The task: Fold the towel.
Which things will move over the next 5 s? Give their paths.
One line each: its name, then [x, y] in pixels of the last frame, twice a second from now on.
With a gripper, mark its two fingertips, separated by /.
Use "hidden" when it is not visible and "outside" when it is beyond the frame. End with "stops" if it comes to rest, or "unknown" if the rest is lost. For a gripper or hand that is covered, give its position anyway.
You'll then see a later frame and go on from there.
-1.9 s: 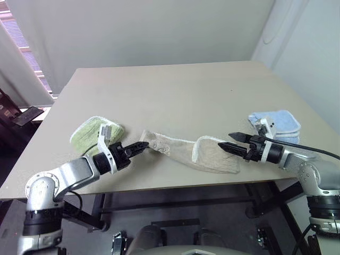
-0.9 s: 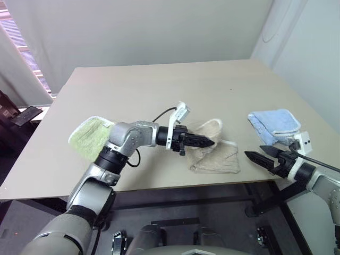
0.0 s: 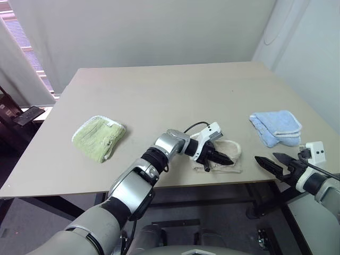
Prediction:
left gripper: [233, 163]/[233, 164] [226, 159]/[232, 170] [232, 129]/[234, 145] [203, 135]/[202, 151] [226, 139]/[229, 155] [219, 131]/[226, 147] [197, 126]/[198, 130] [178, 140]/[177, 141] [176, 158]/[176, 159] [187, 133]/[199, 148] [201, 147]/[209, 158]
right gripper: [273, 154]/[254, 157] [273, 154]/[254, 157] [268, 151]/[251, 155] [264, 150]/[246, 154] [269, 151]/[251, 154] [265, 144]/[248, 148] [252, 134]/[248, 136] [242, 147]/[240, 148] [236, 151]/[235, 153] [246, 110]/[234, 121] [232, 135]/[215, 143]

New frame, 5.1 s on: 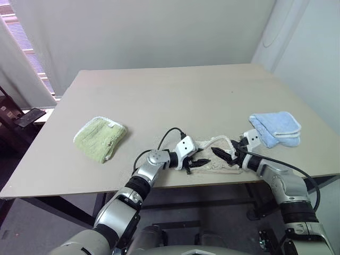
beige towel: [216, 155] [214, 151] [210, 155] [210, 155] [210, 155] [210, 155] [202, 155] [205, 152] [230, 136] [256, 121] [270, 113]
left gripper: [203, 149]/[211, 160] [201, 139]/[207, 145] [202, 139]/[208, 154] [179, 127]/[188, 139] [147, 146]/[155, 154] [158, 159]/[166, 168] [162, 161]/[169, 171] [163, 162]/[171, 172] [166, 160]/[173, 170] [168, 157]/[176, 167] [170, 155]/[178, 165]
right gripper: [229, 140]/[211, 148] [230, 137]/[217, 143] [229, 138]/[216, 147] [240, 135]/[229, 139] [242, 156]/[236, 152] [226, 156]/[222, 153] [216, 157]/[212, 156] [216, 155]/[215, 154] [240, 139]/[239, 138] [264, 123]/[262, 122] [279, 117]/[277, 114]

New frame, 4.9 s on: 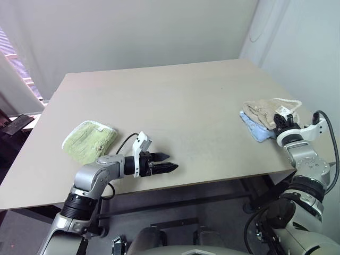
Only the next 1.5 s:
left gripper: [170, 156]/[178, 166] [169, 152]/[177, 161] [168, 147]/[176, 156] [164, 139]/[173, 148]
right gripper: [277, 115]/[276, 114] [284, 121]/[282, 115] [291, 128]/[288, 115] [282, 127]/[279, 121]

